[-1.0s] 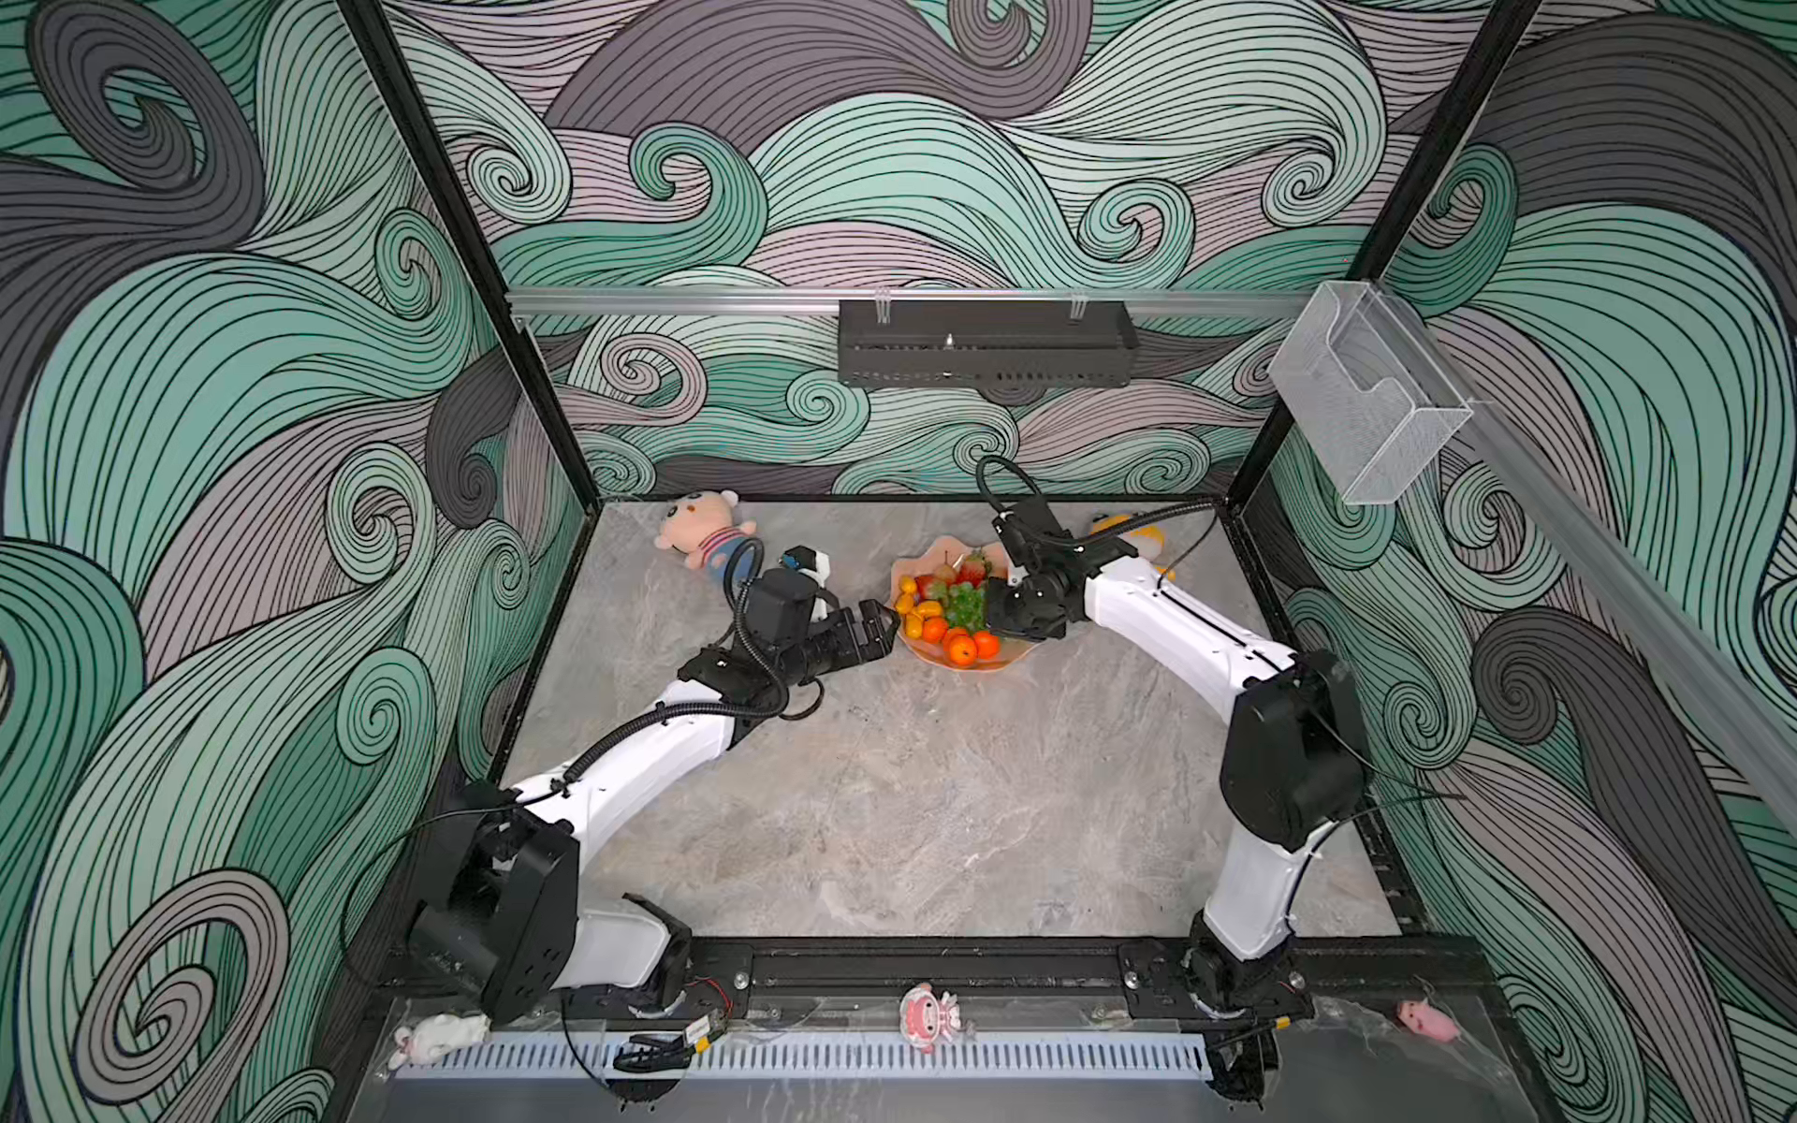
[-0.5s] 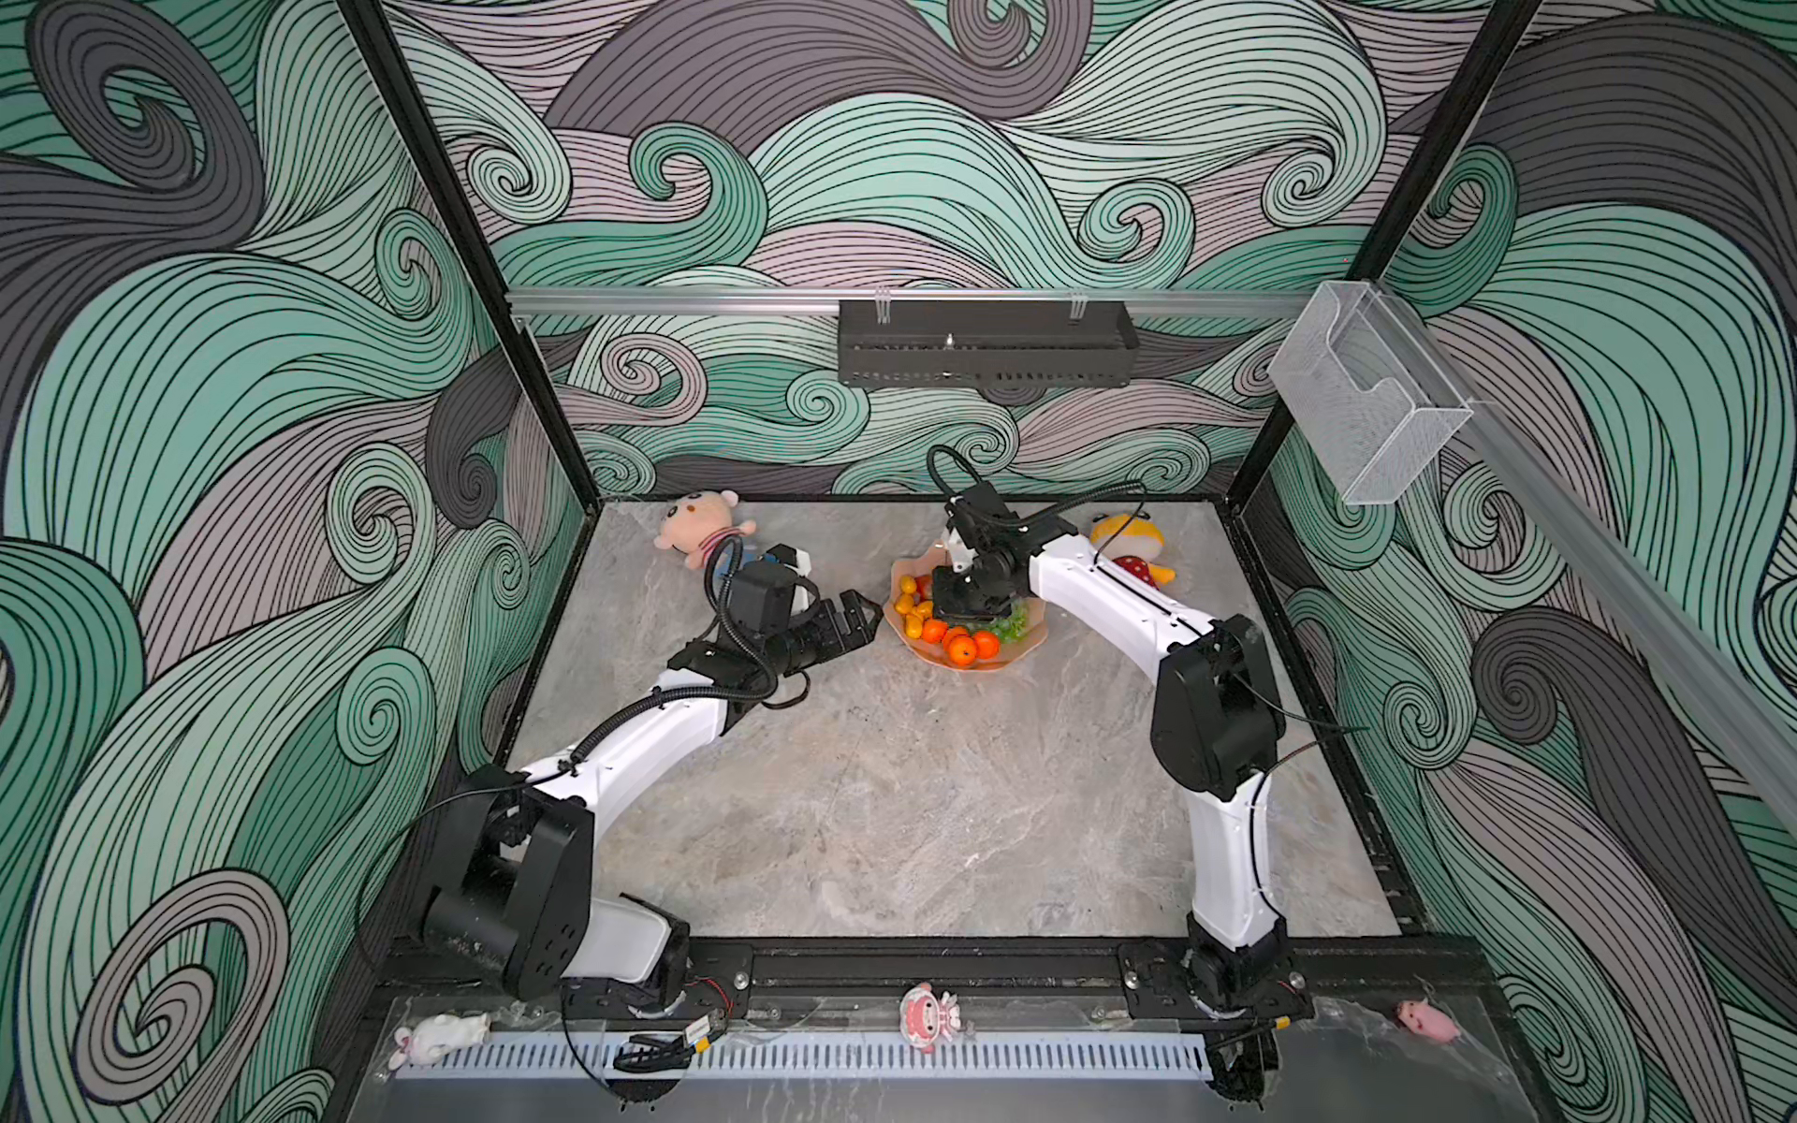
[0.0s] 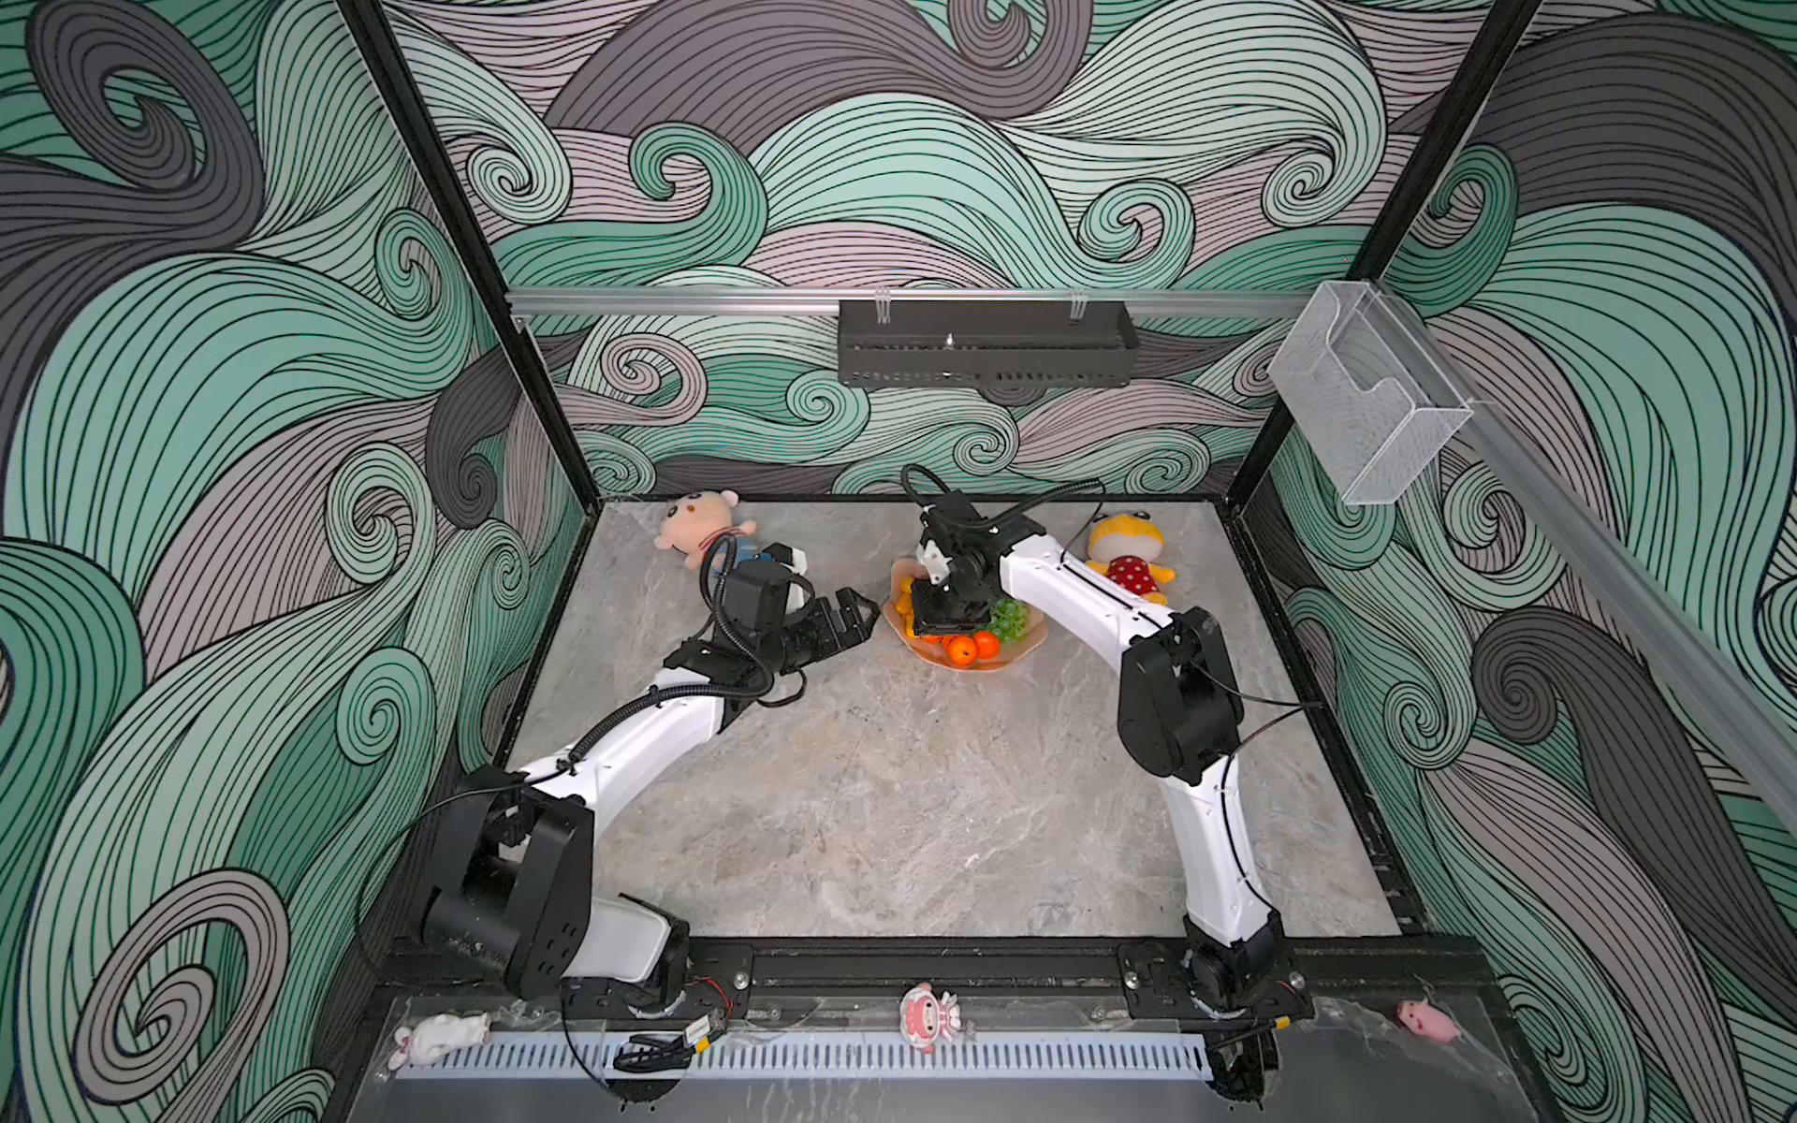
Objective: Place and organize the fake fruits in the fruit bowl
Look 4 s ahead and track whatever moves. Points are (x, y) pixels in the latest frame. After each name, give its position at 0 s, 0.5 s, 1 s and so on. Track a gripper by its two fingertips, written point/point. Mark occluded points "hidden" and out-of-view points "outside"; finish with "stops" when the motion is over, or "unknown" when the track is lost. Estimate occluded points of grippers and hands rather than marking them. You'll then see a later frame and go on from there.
robot's left gripper: (826, 633)/(877, 608) (826, 633)/(877, 608) (833, 637)/(890, 624) (787, 670)/(851, 662) (694, 651)/(771, 638) (642, 654)/(719, 634) (640, 663)/(713, 648) stops
robot's right gripper: (916, 630)/(930, 630) (918, 635)/(936, 634) (937, 623)/(973, 621) (1010, 669)/(1075, 667) (1067, 662)/(1138, 671) (1113, 630)/(1189, 639) (1122, 656)/(1195, 659) stops

